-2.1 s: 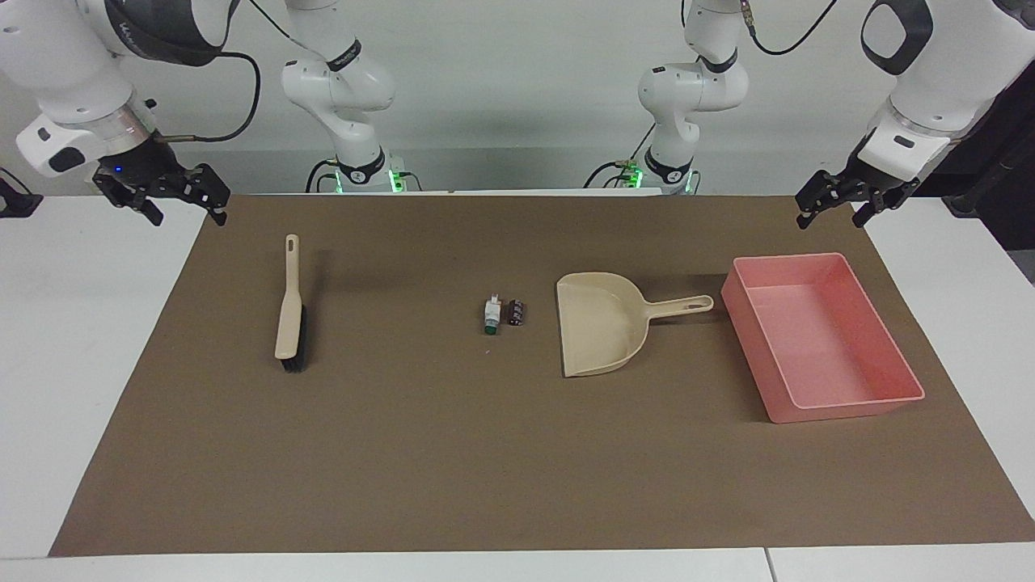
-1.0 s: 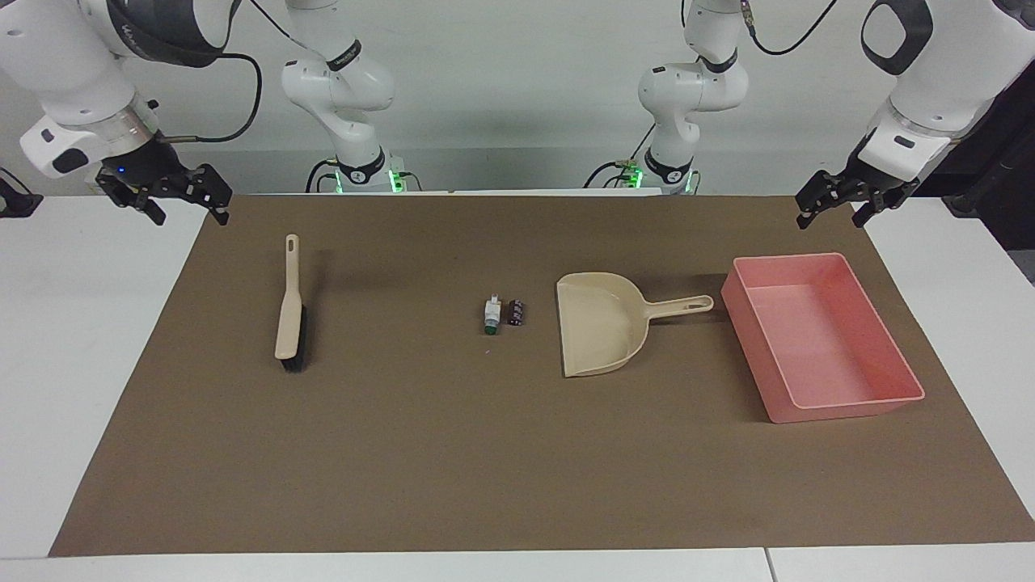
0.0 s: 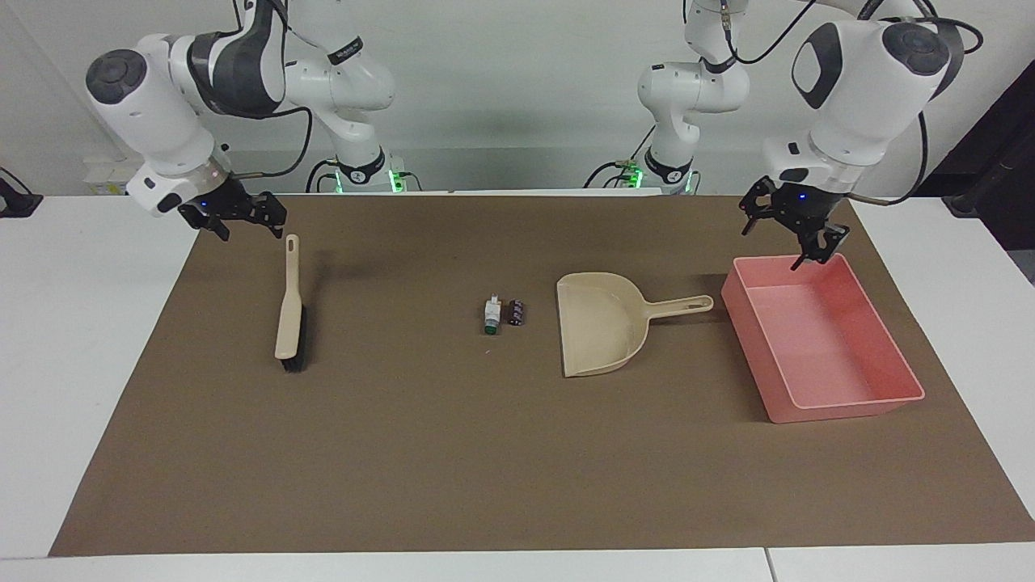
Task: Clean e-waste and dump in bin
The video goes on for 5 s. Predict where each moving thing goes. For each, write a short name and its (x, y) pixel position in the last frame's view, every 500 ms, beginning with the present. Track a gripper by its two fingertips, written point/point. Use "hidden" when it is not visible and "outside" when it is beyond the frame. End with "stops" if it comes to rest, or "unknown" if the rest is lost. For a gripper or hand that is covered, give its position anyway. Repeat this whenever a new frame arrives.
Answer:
beige hand brush: (291, 310) (291, 310) (291, 310) (291, 310) (291, 310) (291, 310) (291, 310) (291, 310) (303, 310) (340, 306) (375, 297)
beige dustpan: (611, 320) (611, 320) (611, 320) (611, 320) (611, 320) (611, 320) (611, 320) (610, 323) (596, 313) (583, 302) (577, 295)
robot's left gripper: (751, 233)/(797, 265) (690, 265)/(714, 301) (665, 293)/(682, 329) (658, 296)/(674, 330) (657, 293)/(671, 327) (650, 295)/(663, 327) (648, 297)/(662, 327) (651, 308)/(656, 320) (639, 298)/(644, 310) (623, 286)/(625, 298) (615, 278)/(617, 291)
robot's right gripper: (227, 237)/(277, 235) (257, 263)/(302, 260) (257, 274)/(295, 270) (266, 278)/(302, 274) (274, 279)/(306, 274) (278, 279)/(304, 275) (281, 279)/(302, 276) (287, 279)/(299, 277) (298, 278)/(310, 276) (335, 274)/(348, 273) (369, 263)/(381, 262)

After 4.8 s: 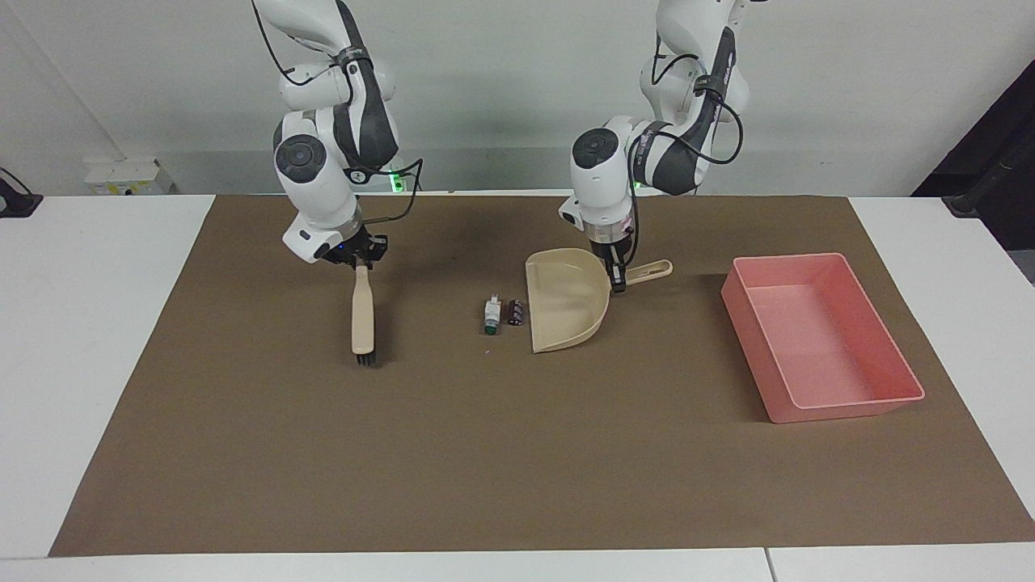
beige hand brush: (362, 304) (389, 291) (411, 291) (432, 288) (449, 289) (461, 292) (466, 291) (479, 290) (501, 295) (516, 291) (524, 288)
white and green switch: (492, 315) (492, 315) (492, 315) (492, 315) (492, 315) (492, 315) (492, 315) (497, 316) (517, 318) (533, 317) (540, 317)
dark capacitor: (514, 312) (514, 312) (514, 312) (514, 312) (514, 312) (514, 312) (514, 312) (516, 312) (529, 312) (549, 307) (555, 306)
robot's right gripper: (357, 268)/(369, 267) (385, 255)/(397, 254) (406, 258)/(418, 257) (426, 256)/(438, 254) (444, 258)/(455, 256) (452, 261)/(463, 260) (460, 258)/(471, 257) (474, 259)/(485, 257) (496, 266)/(507, 265) (513, 260)/(524, 259) (526, 254)/(537, 254)

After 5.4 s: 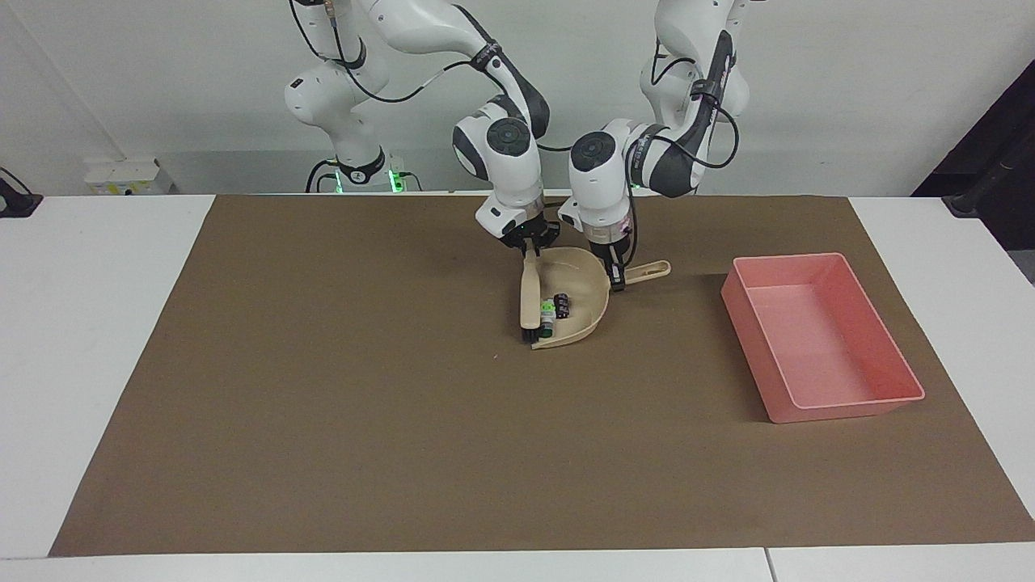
beige hand brush: (530, 286) (519, 285) (488, 288) (412, 303) (327, 311) (280, 314) (277, 321) (277, 324) (283, 320) stops
beige dustpan: (577, 294) (579, 296) (580, 297) (594, 292) (645, 285) (747, 277) (857, 270) (884, 283) (869, 289) (862, 271) (827, 265)
white and green switch: (547, 317) (545, 318) (545, 318) (560, 313) (614, 309) (724, 304) (842, 297) (857, 315) (807, 371) (795, 385) (796, 385)
dark capacitor: (561, 306) (561, 307) (562, 308) (581, 303) (643, 299) (761, 293) (882, 281) (878, 292) (791, 308) (759, 295) (753, 289)
robot's left gripper: (616, 279)/(618, 291) (617, 281)/(619, 293) (618, 286)/(620, 298) (632, 285)/(634, 298) (688, 275)/(692, 289) (795, 271)/(803, 284) (918, 247)/(931, 260) (958, 255)/(968, 269) (930, 262)/(937, 277) (923, 239)/(930, 255) (906, 227)/(912, 243)
robot's right gripper: (527, 255)/(538, 255) (516, 252)/(527, 251) (484, 253)/(495, 252) (408, 268)/(420, 267) (311, 279)/(323, 276) (274, 277)/(287, 275) (275, 283)/(287, 282) (276, 287)/(288, 287) (267, 287)/(297, 286) (250, 283)/(296, 281) (230, 263)/(280, 262)

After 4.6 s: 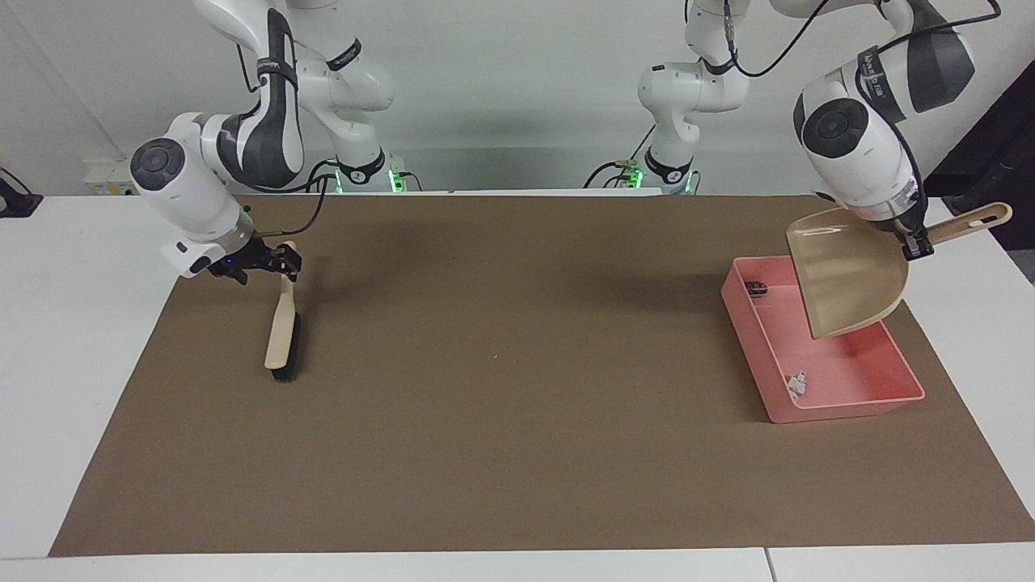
beige dustpan: (860, 265) (816, 265) (705, 280) (619, 296) (604, 303) (610, 308) stops
robot's left gripper: (924, 231)/(931, 248) (879, 235)/(885, 251) (759, 264)/(762, 279) (658, 286)/(659, 300) (647, 292)/(648, 306) (655, 301)/(657, 314) (655, 298)/(658, 312) (657, 277)/(678, 307) (706, 255)/(752, 268) (765, 247)/(817, 251) (809, 228)/(863, 229)
robot's right gripper: (245, 281)/(291, 279) (223, 250)/(275, 250) (188, 215)/(245, 216) (186, 231)/(242, 233) (181, 222)/(239, 224) stops

